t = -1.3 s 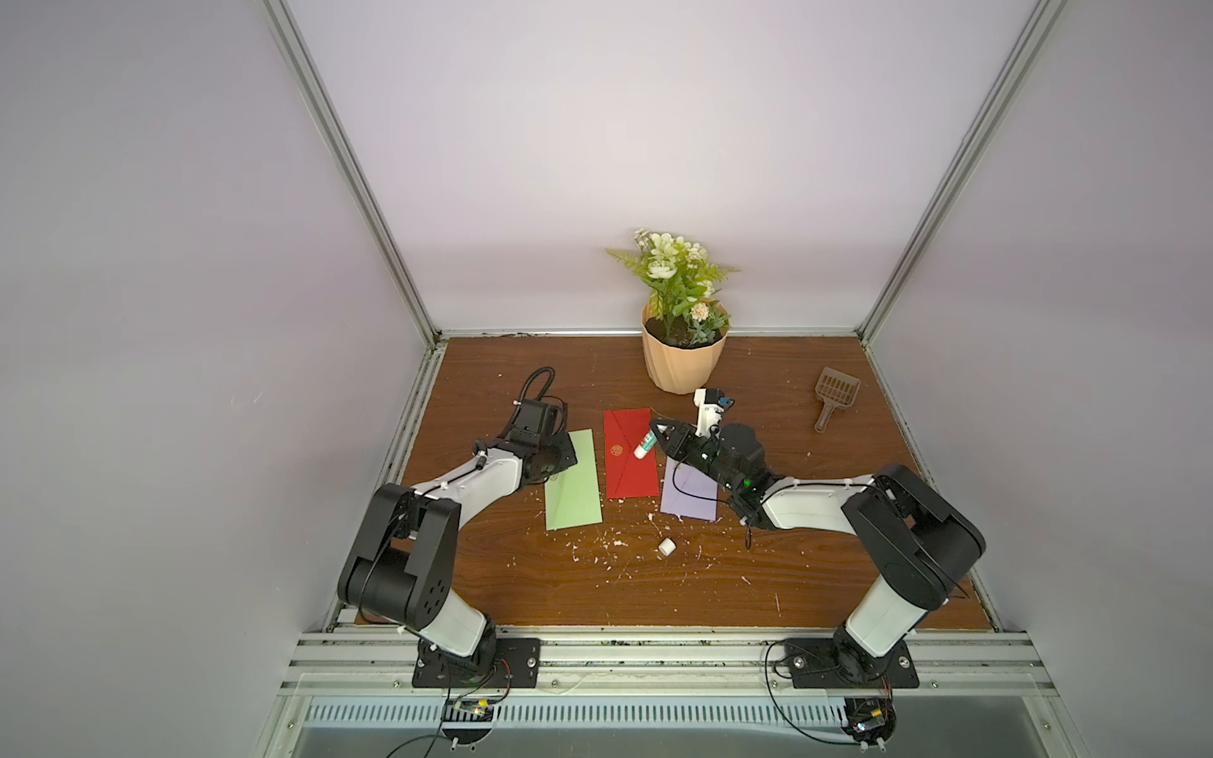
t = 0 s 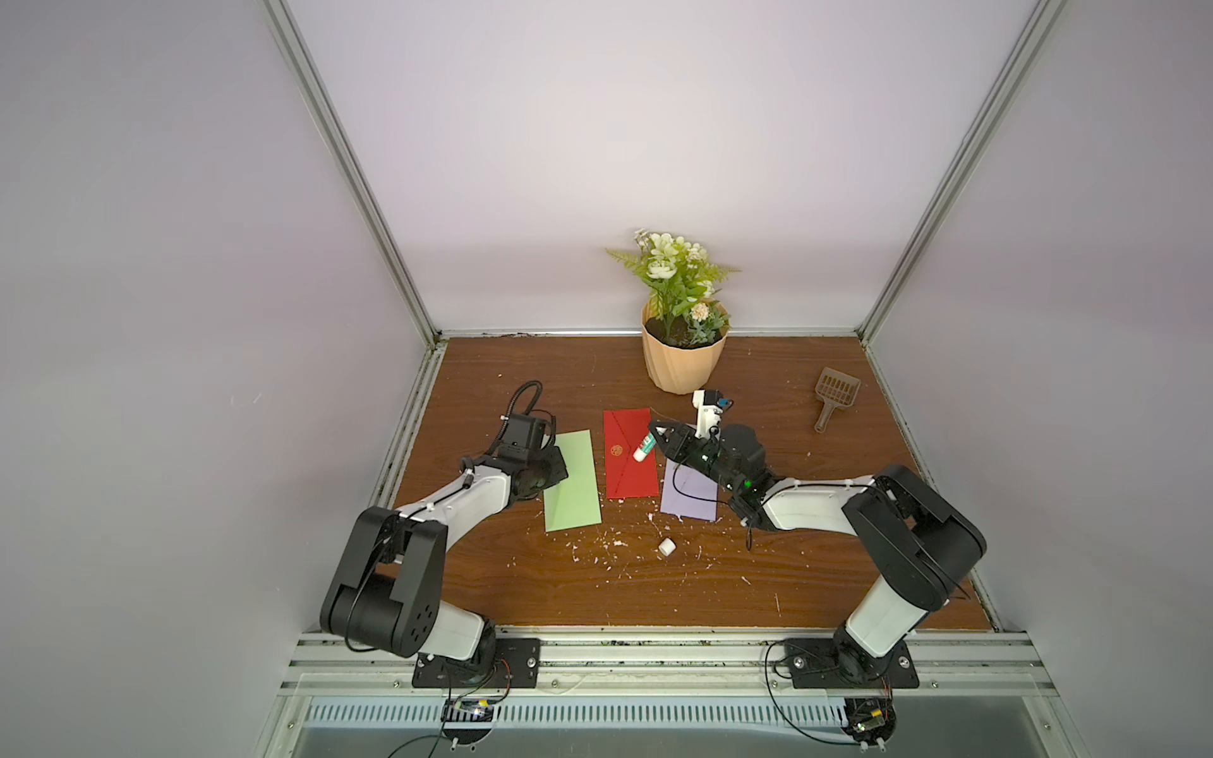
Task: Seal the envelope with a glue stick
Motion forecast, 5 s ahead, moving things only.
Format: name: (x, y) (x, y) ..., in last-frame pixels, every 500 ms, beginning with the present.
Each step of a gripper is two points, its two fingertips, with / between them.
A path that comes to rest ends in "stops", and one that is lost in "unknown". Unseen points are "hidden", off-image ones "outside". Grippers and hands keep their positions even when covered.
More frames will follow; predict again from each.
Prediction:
teal and white glue stick: (648, 443) (649, 444) (650, 445) (645, 446) (617, 451) (589, 455) (572, 458) (561, 460) (561, 472) (565, 476) (568, 479)
robot's left gripper: (557, 470)/(557, 470) (564, 475)/(564, 474) (561, 474)/(561, 474) (562, 458)/(562, 458) (556, 451)/(563, 449) (513, 480)/(530, 471) (530, 483)/(541, 477) stops
robot's right gripper: (649, 425)/(652, 426) (651, 426)/(654, 428) (652, 426)/(654, 427) (651, 426)/(654, 427) (645, 424)/(648, 425) (584, 432)/(587, 431) (559, 438)/(562, 437) (552, 440)/(556, 439) (549, 453)/(554, 451) (556, 458)/(560, 456) (558, 465)/(562, 464)

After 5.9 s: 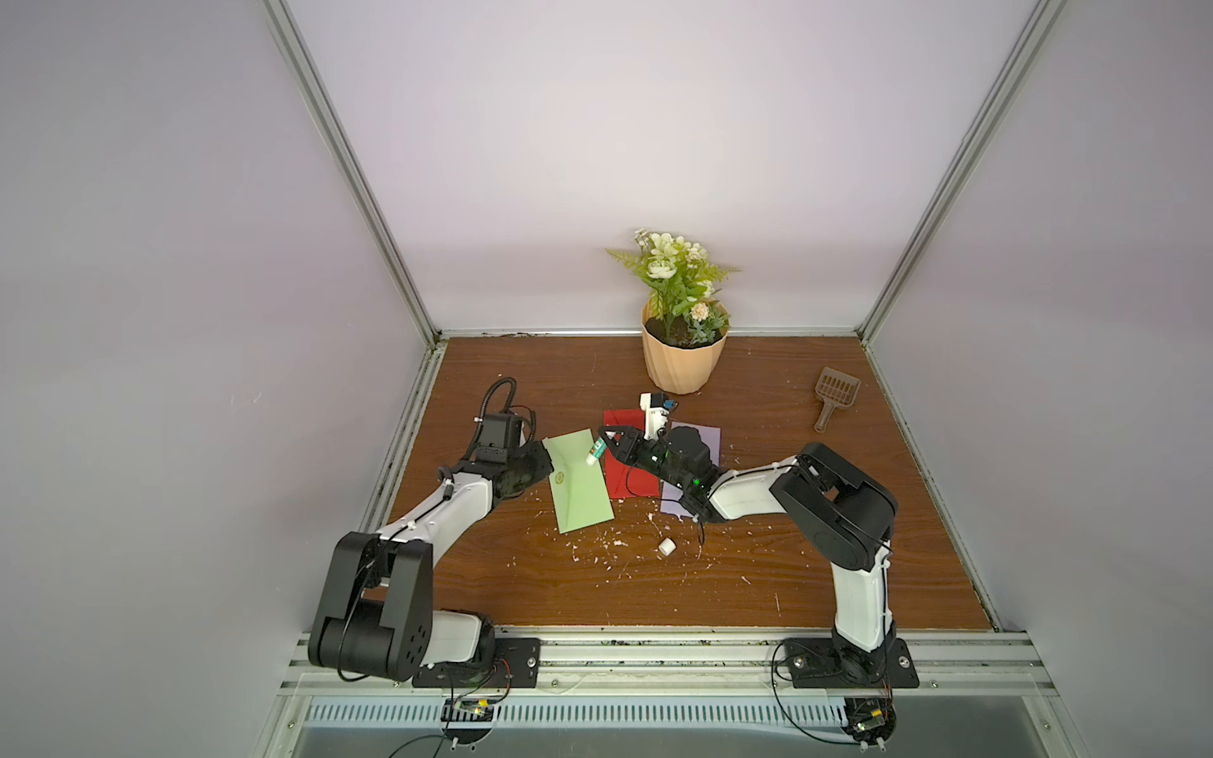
teal and white glue stick: (599, 449) (624, 447) (627, 449) (627, 449) (627, 449) (627, 449) (627, 449) (629, 451) (633, 451) (638, 448) (659, 451)
robot's left gripper: (546, 464)/(551, 462) (566, 469)/(570, 467) (570, 479)/(573, 477) (572, 477)/(573, 476) (566, 479)/(567, 479) (563, 470)/(564, 470) (562, 486)/(563, 486) (564, 484)/(565, 484) (563, 472)/(563, 472) (557, 474)/(560, 474) (557, 458)/(580, 455)
robot's right gripper: (598, 431)/(601, 432) (623, 431)/(625, 432) (627, 432)/(629, 434) (628, 432)/(630, 434) (628, 432)/(631, 434) (628, 431)/(630, 432) (628, 431)/(630, 433) (629, 433)/(631, 435) (634, 436)/(637, 438) (635, 429)/(638, 430) (658, 431)/(660, 432)

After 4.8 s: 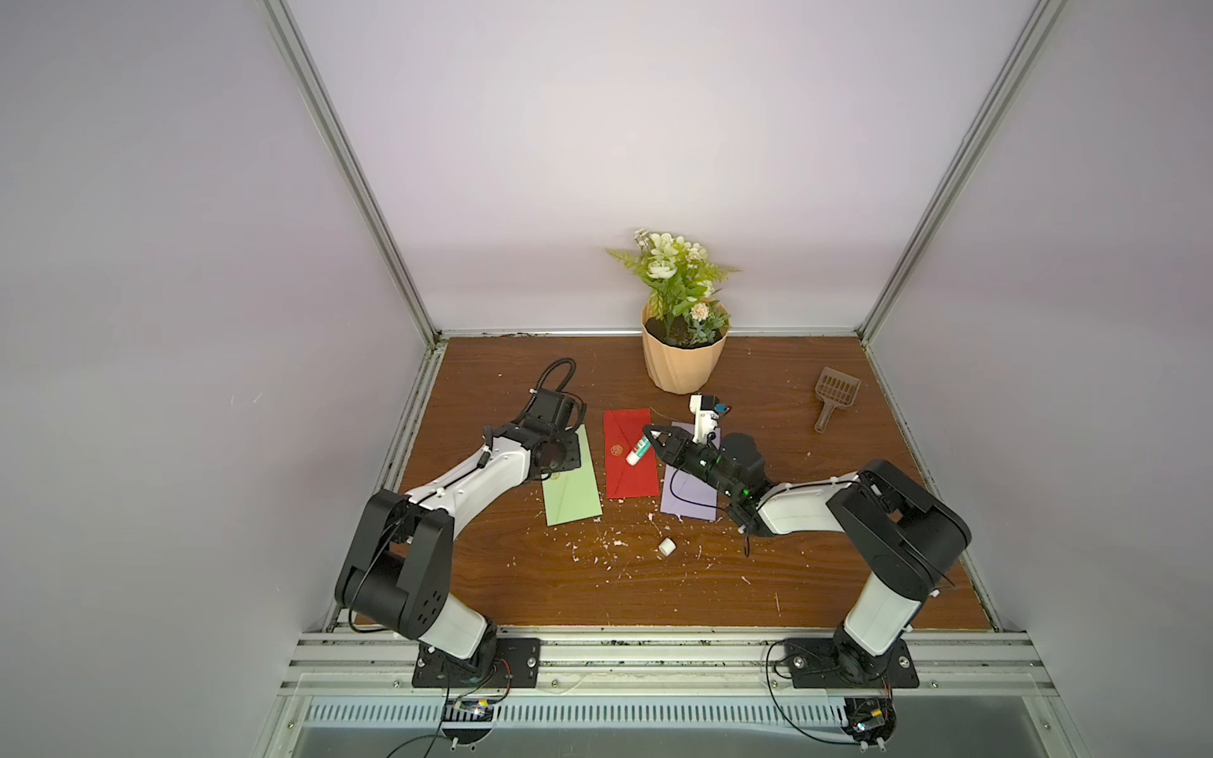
teal and white glue stick: (643, 447) (683, 456) (710, 475) (713, 490) (704, 496) (698, 496) (692, 495) stops
robot's left gripper: (558, 457)/(569, 455) (586, 478)/(618, 481) (626, 503)/(657, 516) (638, 506)/(671, 525) (669, 490)/(701, 508) (684, 496)/(705, 507) (692, 498)/(701, 502) stops
robot's right gripper: (644, 429)/(646, 430) (683, 431)/(686, 432) (712, 452)/(715, 454) (710, 469)/(713, 472) (698, 478)/(700, 480) (689, 477)/(692, 479) (684, 478)/(686, 480) (688, 463)/(696, 470) (684, 466)/(690, 472) stops

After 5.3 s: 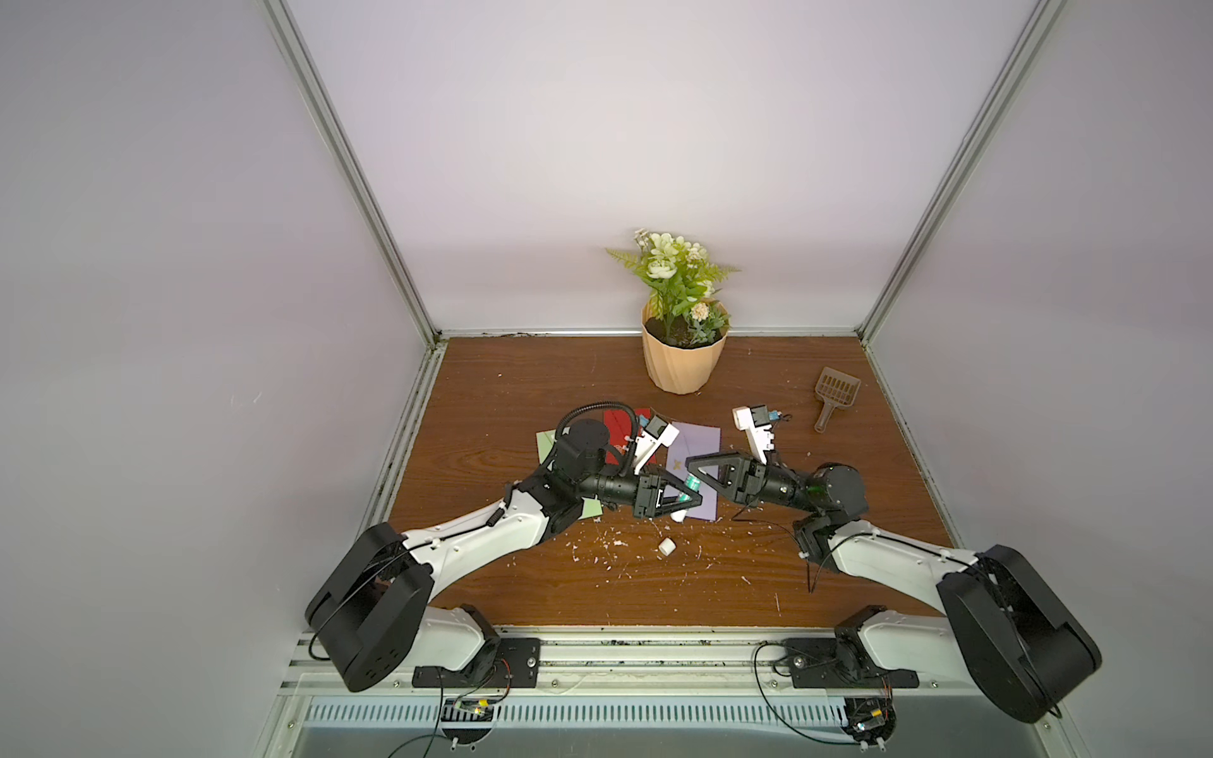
teal and white glue stick: (688, 495) (675, 478) (668, 477) (665, 478) (664, 480) (665, 485) (660, 485) (650, 483) (644, 481) (647, 480) (654, 478)
robot's left gripper: (699, 499)/(701, 503) (678, 482)/(686, 486) (664, 487)/(673, 490) (664, 488)/(673, 491) (666, 486)/(674, 488) (674, 492)/(678, 494) (666, 477)/(672, 481) (650, 482)/(658, 485) (647, 485)/(655, 488) (650, 487)/(658, 490) (666, 479)/(670, 483)
robot's right gripper: (691, 473)/(689, 471) (674, 447)/(676, 449) (664, 459)/(670, 465) (659, 456)/(662, 459) (659, 455)/(661, 457) (666, 462)/(665, 462) (661, 461)/(659, 463) (638, 456)/(642, 462) (637, 455)/(640, 461) (640, 457)/(641, 460) (654, 451)/(652, 452)

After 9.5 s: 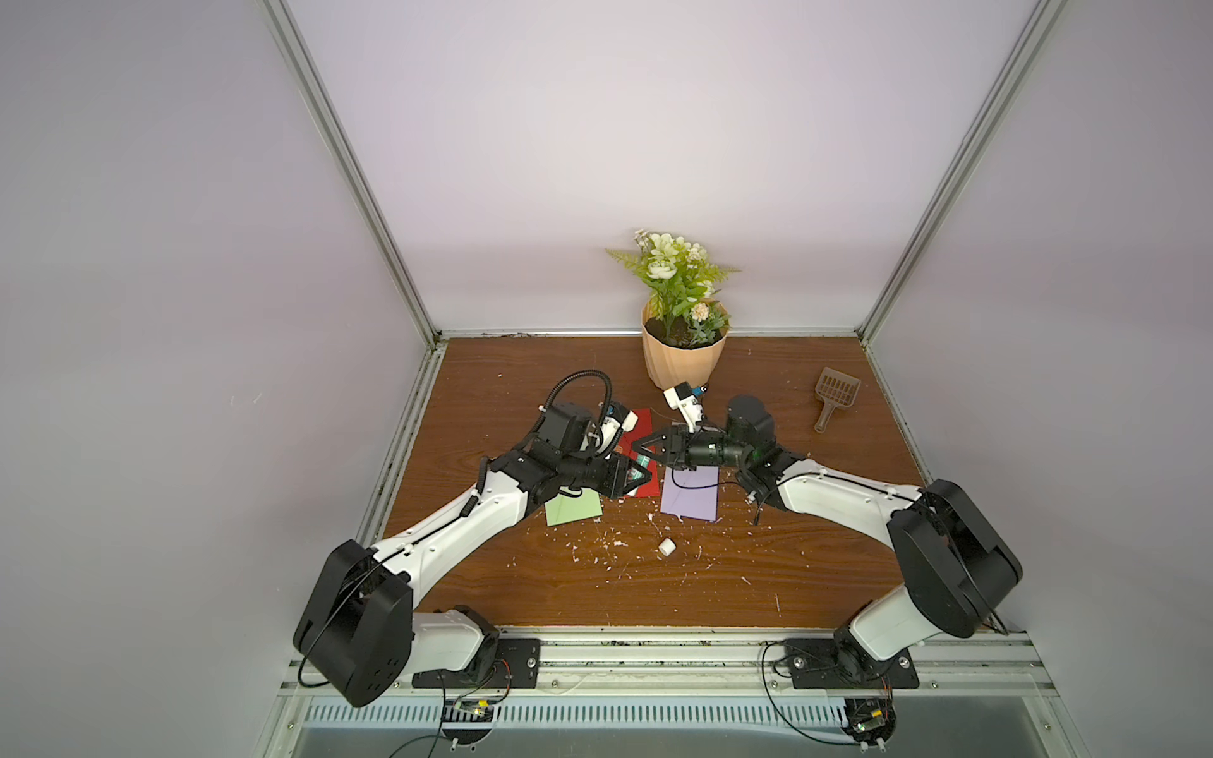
teal and white glue stick: (637, 470) (646, 474) (643, 473) (640, 472) (655, 468) (683, 465) (712, 475) (714, 481) stops
robot's left gripper: (643, 474)/(651, 477) (655, 478)/(659, 482) (647, 474)/(653, 478) (643, 474)/(650, 477) (626, 474)/(650, 486) (634, 516)/(661, 536) (653, 527)/(677, 551) (657, 536)/(677, 559) (661, 541)/(675, 558) stops
robot's right gripper: (632, 446)/(633, 447) (644, 452)/(642, 452) (637, 454)/(634, 457) (630, 458)/(630, 459) (653, 436)/(654, 438) (678, 443)/(681, 445) (705, 453)/(708, 456) (707, 462)/(710, 465) stops

